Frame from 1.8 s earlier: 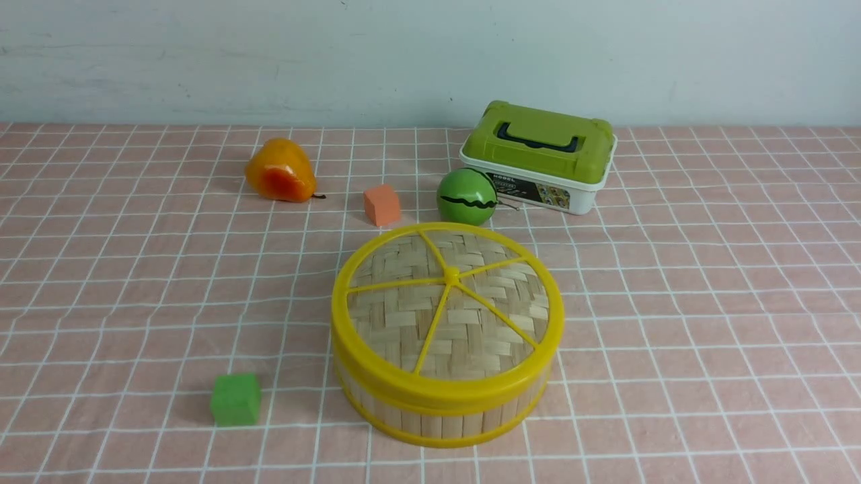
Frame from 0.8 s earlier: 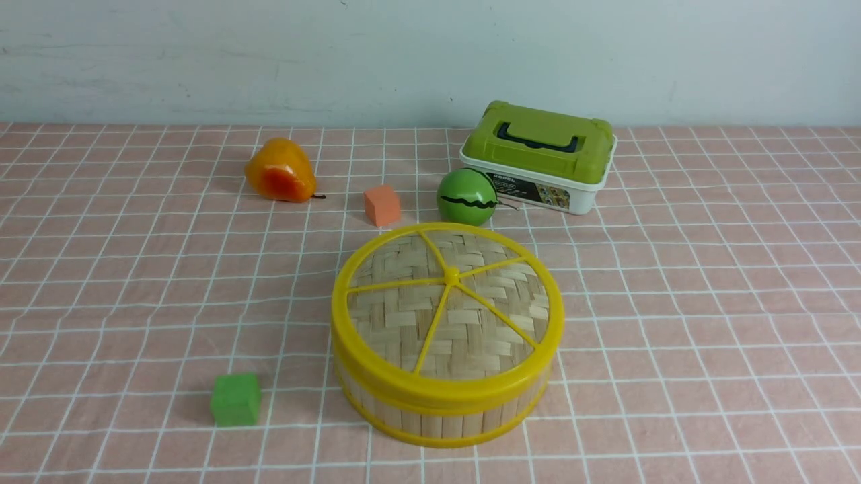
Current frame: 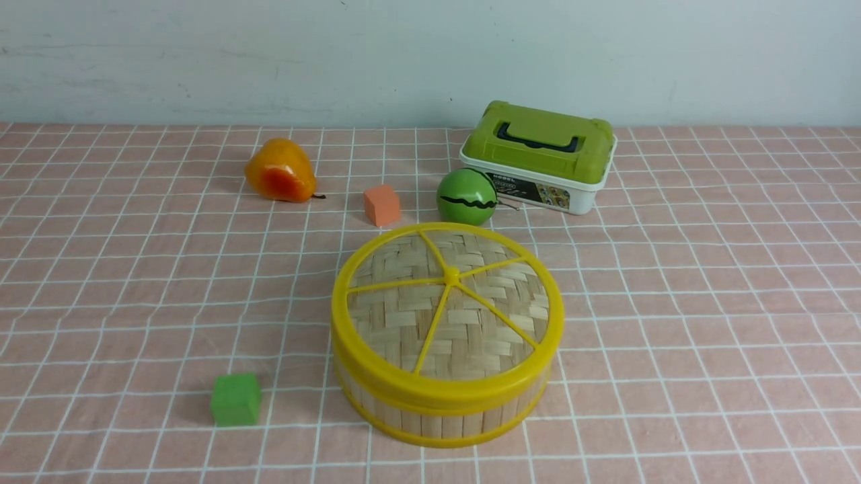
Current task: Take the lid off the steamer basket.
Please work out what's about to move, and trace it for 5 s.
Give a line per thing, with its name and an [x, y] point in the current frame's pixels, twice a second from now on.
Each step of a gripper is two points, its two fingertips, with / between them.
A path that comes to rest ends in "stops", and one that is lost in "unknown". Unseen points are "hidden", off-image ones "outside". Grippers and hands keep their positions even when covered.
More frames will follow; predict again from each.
yellow-rimmed woven steamer lid: [448, 313] [448, 313] [448, 313] [448, 313] [450, 313] [452, 313] [503, 277] [628, 185] [704, 265] [710, 350] [693, 363]
robot's right gripper: outside outside outside [666, 210]/[669, 208] [478, 244]/[508, 223] [438, 269]/[468, 252] [453, 276]/[461, 271] [569, 66]/[579, 61] [736, 261]/[746, 257] [686, 326]/[695, 324] [697, 283]/[738, 273]

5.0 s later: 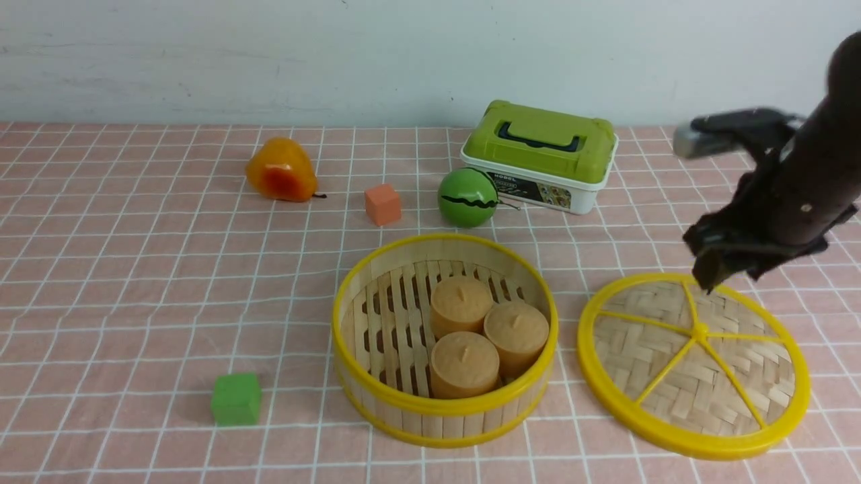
robot's right gripper: [697, 283]/[738, 273] [833, 176]/[860, 166] outside outside outside outside outside outside stops

